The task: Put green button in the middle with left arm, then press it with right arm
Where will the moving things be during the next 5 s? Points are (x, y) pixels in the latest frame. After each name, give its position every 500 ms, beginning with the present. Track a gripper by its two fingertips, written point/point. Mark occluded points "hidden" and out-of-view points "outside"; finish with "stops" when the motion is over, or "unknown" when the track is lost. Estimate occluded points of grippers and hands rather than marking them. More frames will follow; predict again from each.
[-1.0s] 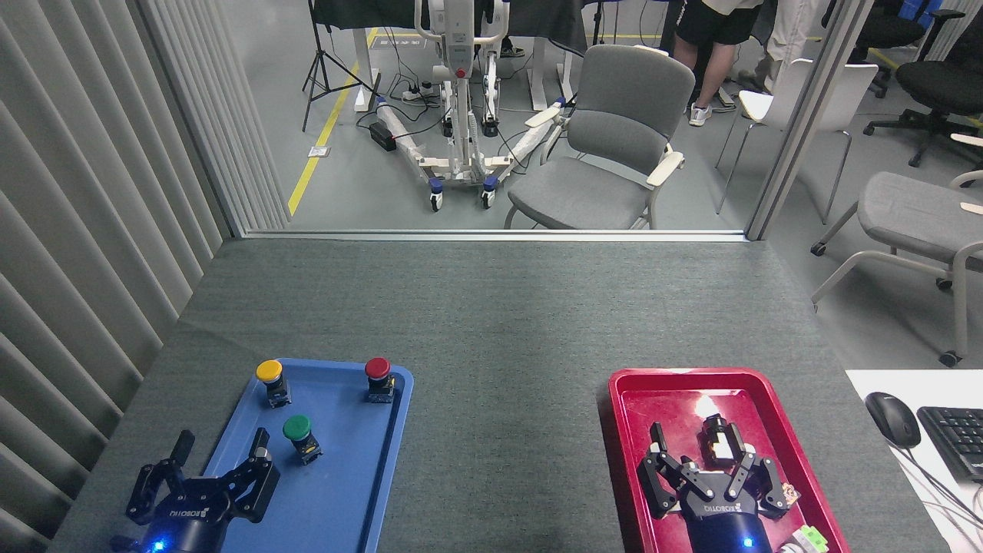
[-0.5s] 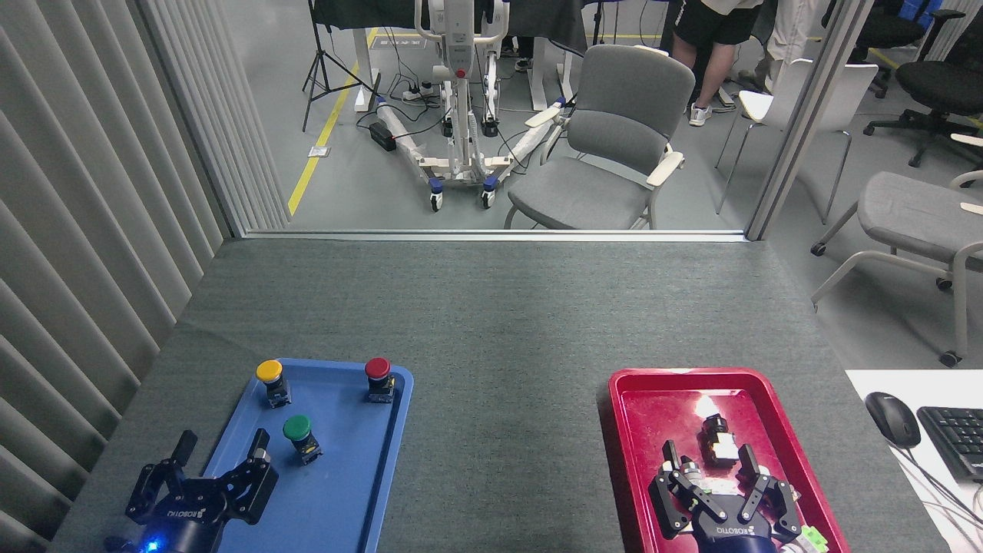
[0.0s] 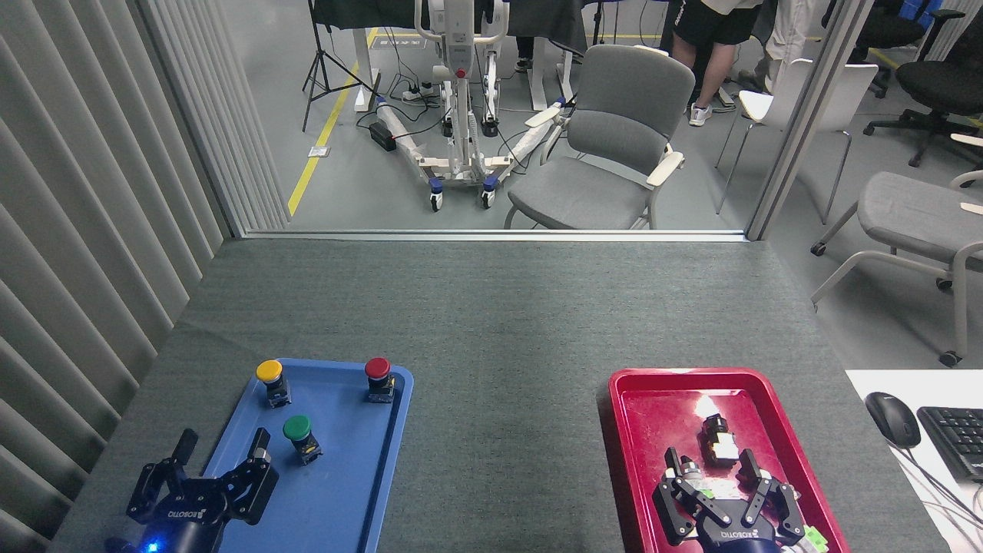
green push button: (303, 439) (303, 439) (303, 439) (303, 439) (303, 439) (306, 436) (321, 419) (439, 419) (528, 460) (534, 465) (534, 465)
robot's left gripper: (193, 425)/(259, 424) (191, 426)/(257, 423) (188, 429)/(254, 425) (217, 442)/(284, 434) (275, 452)/(337, 441) (265, 442)/(313, 430) (294, 423)/(294, 423) (476, 416)/(476, 416) (515, 442)/(557, 466) (512, 433)/(564, 463) (278, 425)/(342, 433)
robot's right gripper: (740, 449)/(671, 449) (742, 450)/(672, 451) (749, 444)/(679, 442) (745, 436)/(675, 435) (739, 422)/(670, 424) (738, 421)/(668, 423) (740, 423)/(670, 426) (741, 424)/(670, 427) (748, 435)/(677, 435) (732, 434)/(663, 437) (565, 425)/(559, 426)

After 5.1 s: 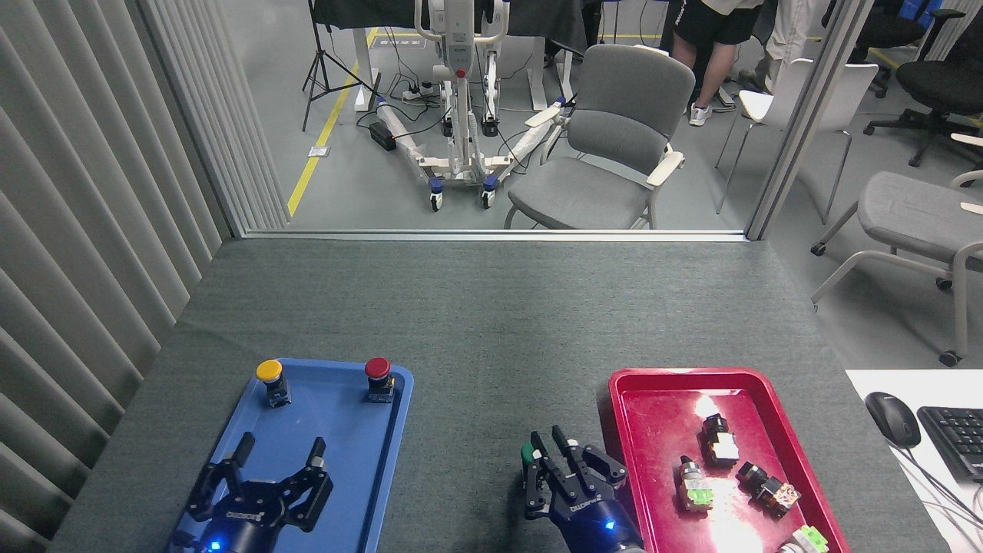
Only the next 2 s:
robot's left gripper: (249, 428)/(313, 431) (216, 434)/(282, 434) (206, 435)/(272, 435) stops
robot's right gripper: (542, 431)/(542, 431) (529, 454)/(529, 454) (572, 416)/(509, 432) (660, 430)/(594, 437) (739, 459)/(667, 461)

